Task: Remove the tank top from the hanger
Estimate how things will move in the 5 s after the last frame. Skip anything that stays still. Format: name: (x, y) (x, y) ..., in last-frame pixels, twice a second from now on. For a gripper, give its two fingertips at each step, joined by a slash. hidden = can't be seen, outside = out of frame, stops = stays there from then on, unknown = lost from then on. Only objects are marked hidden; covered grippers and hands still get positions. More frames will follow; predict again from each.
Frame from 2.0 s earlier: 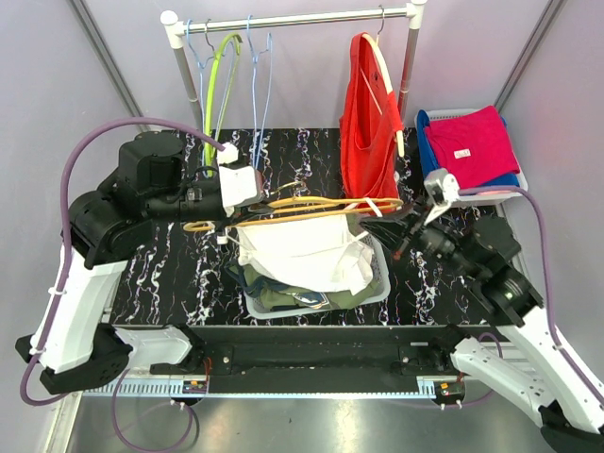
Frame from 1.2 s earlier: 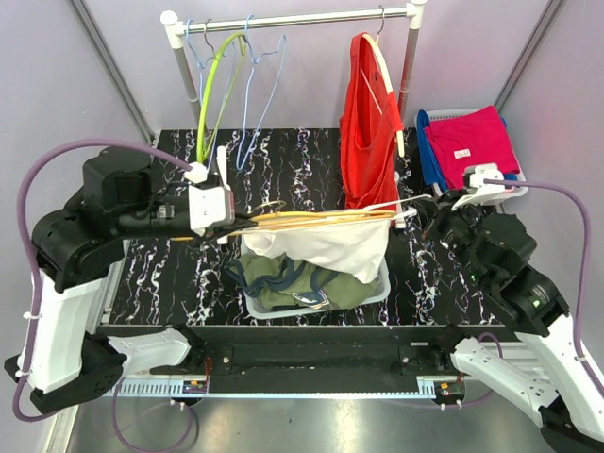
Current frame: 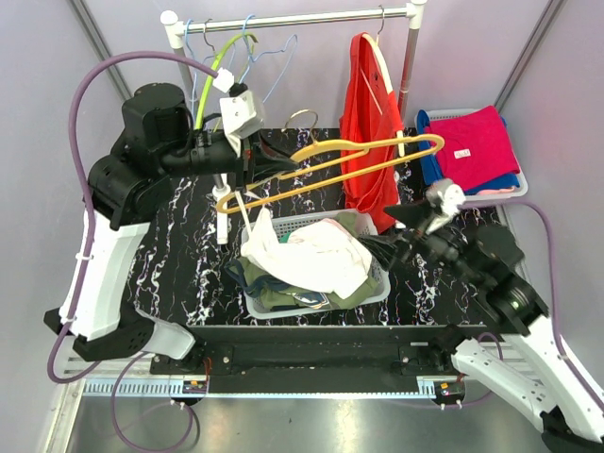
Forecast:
yellow plastic hanger: (328, 167) (338, 153) (339, 153) (341, 160) (338, 161) (335, 163) (327, 171) (328, 175) stops
robot's left gripper: (297, 163)/(297, 163) (306, 148)/(307, 149) (303, 150)/(303, 151) (303, 157)/(303, 158) (298, 160)/(298, 161) (298, 160)/(298, 160) (292, 164)/(292, 165) (299, 168)/(299, 168) stops
robot's right gripper: (359, 234)/(383, 208) (280, 246)/(297, 210) (241, 249)/(259, 213) (232, 258)/(252, 224) (241, 238)/(269, 202) (235, 231)/(264, 197) (238, 216)/(245, 206) (221, 229)/(228, 219) (216, 243)/(237, 212) (229, 240)/(249, 212) (220, 241)/(236, 219)

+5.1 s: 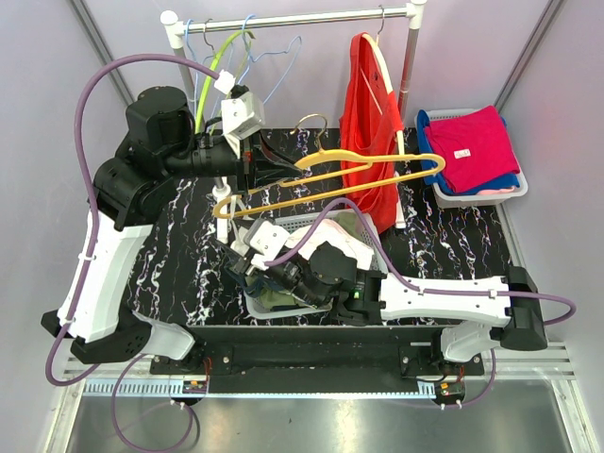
yellow plastic hanger: (329, 177) (328, 178) (327, 178) (327, 178) (327, 178) (326, 178) (326, 178) (328, 174) (322, 173) (310, 184) (292, 216)
robot's left gripper: (301, 170)/(301, 170) (298, 171)/(298, 171) (298, 171)/(298, 171) (297, 171)/(298, 171) (297, 170)/(297, 171) (297, 171)/(297, 171) (297, 172)/(297, 173) (293, 165)/(293, 165) (291, 161)/(291, 162) (285, 178)/(286, 179) (273, 211)/(273, 212)
robot's right gripper: (219, 239)/(234, 218) (218, 232)/(232, 213) (227, 231)/(243, 210) (226, 227)/(241, 208) (222, 221)/(229, 213) (217, 210)/(217, 210) (205, 213)/(205, 213) (211, 239)/(211, 239) (298, 226)/(298, 226) (312, 260)/(343, 239) (367, 246)/(391, 209)

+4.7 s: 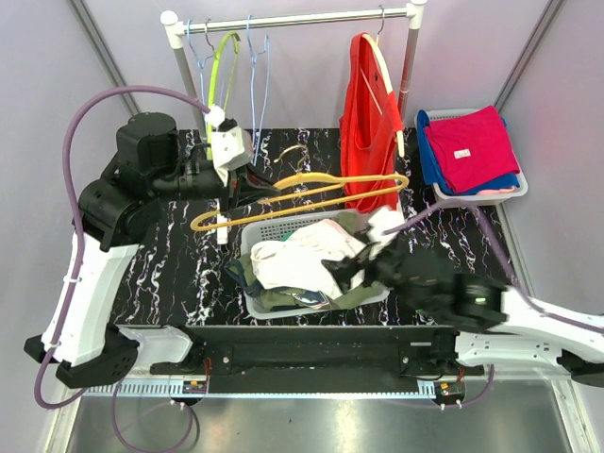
yellow plastic hanger: (301, 195) (283, 236) (290, 241) (294, 245) (301, 255) (311, 225) (321, 176) (327, 133) (320, 107) (300, 100) (298, 90)
robot's left gripper: (280, 190)/(280, 190) (269, 231)/(269, 232) (270, 235)/(270, 236) (272, 239)/(272, 239) (271, 242)/(271, 243) (252, 190)/(261, 231) (212, 160)/(241, 187) (192, 159)/(225, 186) (191, 165)/(224, 191) (199, 173)/(230, 199) (195, 178)/(226, 204)
robot's right gripper: (324, 259)/(354, 233) (342, 259)/(364, 216) (331, 278)/(344, 238) (338, 266)/(343, 251) (340, 260)/(340, 260) (368, 260)/(368, 260) (393, 194)/(393, 194) (348, 158)/(348, 158) (337, 124)/(337, 124) (318, 115)/(318, 115) (317, 103)/(317, 103)

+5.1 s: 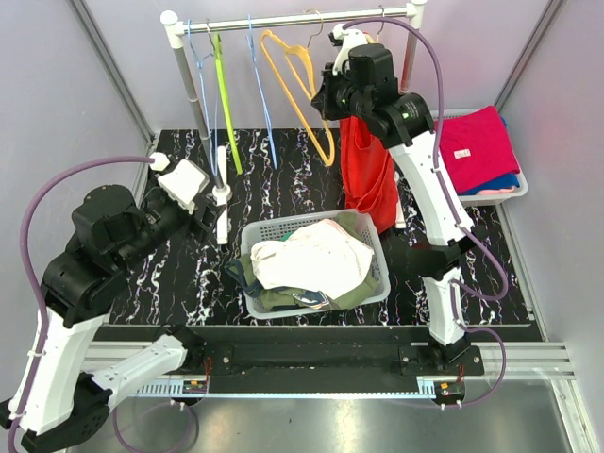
yellow plastic hanger: (298, 89) (286, 89) (269, 92) (266, 94) (276, 96) (275, 98) (275, 98) (271, 98) (272, 99) (262, 97) (262, 96)
blue wire hanger: (262, 97) (263, 97) (260, 97) (258, 96) (258, 97) (258, 97) (257, 98) (256, 98) (253, 98) (251, 97) (248, 97)
blue wire hanger: (207, 98) (207, 98) (211, 99) (216, 99) (220, 98) (215, 98) (208, 98) (205, 97) (205, 96) stops
robot's right gripper: (317, 103)/(317, 103) (305, 102)/(305, 102) (279, 112)/(279, 112) (274, 118)/(288, 113) (313, 96)/(339, 88) (357, 112)/(388, 105) (368, 111)/(403, 103) (395, 100)/(431, 95) (375, 113)/(403, 107) (384, 115)/(386, 114) (396, 105)/(399, 105)

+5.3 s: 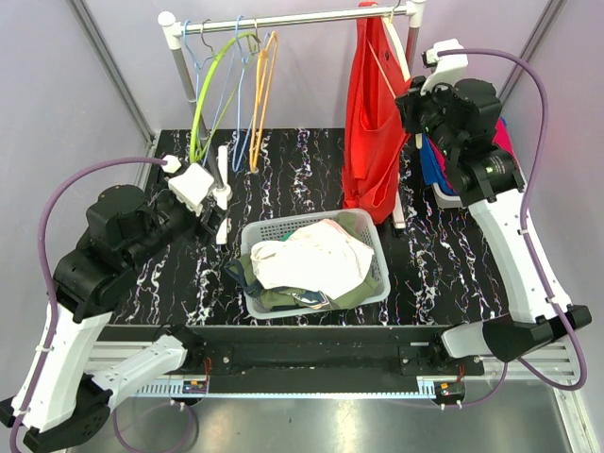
yellow plastic hanger: (262, 95) (257, 103) (271, 101) (264, 98) (268, 101) (269, 102) (276, 102) (279, 103) (276, 104) (271, 106) (265, 108)
red tank top: (375, 120) (374, 135) (378, 160) (378, 150) (375, 149) (374, 149) (373, 155) (378, 150) (381, 187) (382, 193) (382, 181)
cream hanger: (394, 68) (394, 89) (404, 107) (403, 92) (396, 91) (392, 101) (389, 112) (395, 104) (394, 158) (418, 142) (454, 86)
green hanger: (219, 93) (206, 95) (216, 95) (212, 94) (218, 96) (219, 98) (226, 101) (228, 102) (224, 102) stops
blue wire hanger: (245, 97) (236, 101) (243, 99) (244, 97) (253, 99) (255, 100) (260, 101) (264, 102) (258, 102) (254, 102) (251, 103)
blue wire hanger: (208, 94) (197, 97) (208, 95) (206, 95) (210, 97) (213, 99) (221, 100) (220, 100) (215, 101) (217, 101) (220, 102)
white and metal clothes rack: (299, 103) (296, 114) (302, 117) (303, 111) (306, 109) (308, 114) (316, 120) stops
robot's right gripper: (402, 98)/(405, 97) (411, 124)/(414, 123) (412, 139)/(415, 139) (412, 124)/(415, 123) (402, 101)/(405, 100) (403, 128)/(406, 127) (404, 154)/(407, 153) (413, 126)/(416, 125) (420, 195)/(423, 193) (459, 201)/(462, 198) (521, 201)/(525, 195)

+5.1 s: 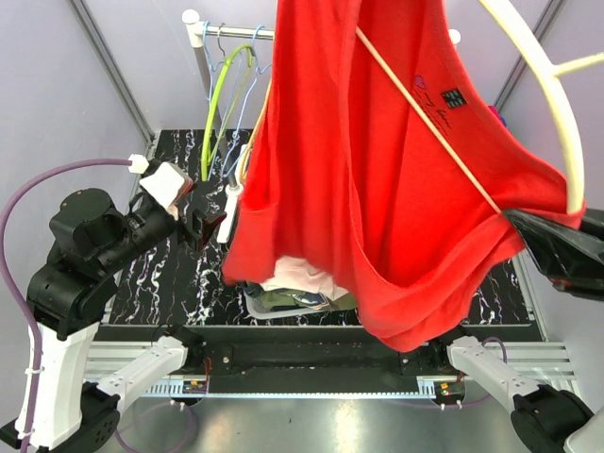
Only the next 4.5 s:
yellow plastic hanger: (264, 109) (277, 108) (275, 107) (277, 106) stops
red tank top: (382, 179) (390, 118) (399, 88) (383, 124) (337, 187) (333, 229) (323, 246) (321, 243) stops
cream hanger: (458, 80) (470, 27) (490, 8) (441, 33) (359, 116) (347, 195) (331, 222) (322, 213) (314, 206) (309, 207)
green hanger: (224, 104) (235, 100) stops
blue wire hanger: (251, 103) (261, 102) stops
robot's left gripper: (198, 185)/(227, 212) (197, 185)/(226, 211) (197, 187)/(226, 214) (195, 189)/(224, 216) (196, 189)/(225, 216) (197, 187)/(226, 214) (208, 198)/(228, 249) (255, 164)/(263, 215) (270, 164)/(275, 212) (278, 185)/(278, 191)
robot's right gripper: (513, 194)/(516, 188) (500, 105)/(504, 100) (529, 35)/(533, 29) (461, 93)/(464, 89) (405, 180)/(407, 178) (404, 246)/(406, 243) (390, 254)/(390, 252) (387, 244)/(387, 241) (379, 234)/(379, 231) (377, 230)/(378, 227)

